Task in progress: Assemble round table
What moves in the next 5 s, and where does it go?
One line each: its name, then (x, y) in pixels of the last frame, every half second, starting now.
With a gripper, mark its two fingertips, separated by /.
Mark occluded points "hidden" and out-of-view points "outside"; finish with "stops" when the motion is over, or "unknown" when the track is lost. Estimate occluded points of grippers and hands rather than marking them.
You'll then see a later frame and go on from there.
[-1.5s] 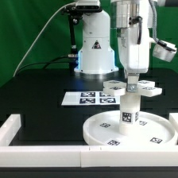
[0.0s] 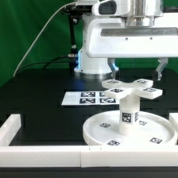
gripper: (120, 79)/(153, 80) (119, 80)/(152, 80) (115, 85)/(147, 86) (117, 87)/(148, 88) (121, 86)/(141, 88) (126, 85)/(136, 89) (128, 85)/(133, 89) (134, 85)/(128, 89) (132, 77)/(137, 82) (129, 76)/(147, 80) (120, 77)/(150, 79)

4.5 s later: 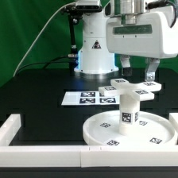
gripper: (129, 76)/(147, 80) (120, 77)/(150, 79) (115, 86)/(146, 88) (116, 86)/(147, 88) (122, 81)/(153, 82) (113, 78)/(143, 80) (114, 83)/(145, 85) (118, 88)/(148, 92) (121, 89)/(140, 91) (125, 89)/(137, 94) (131, 89)/(131, 94)

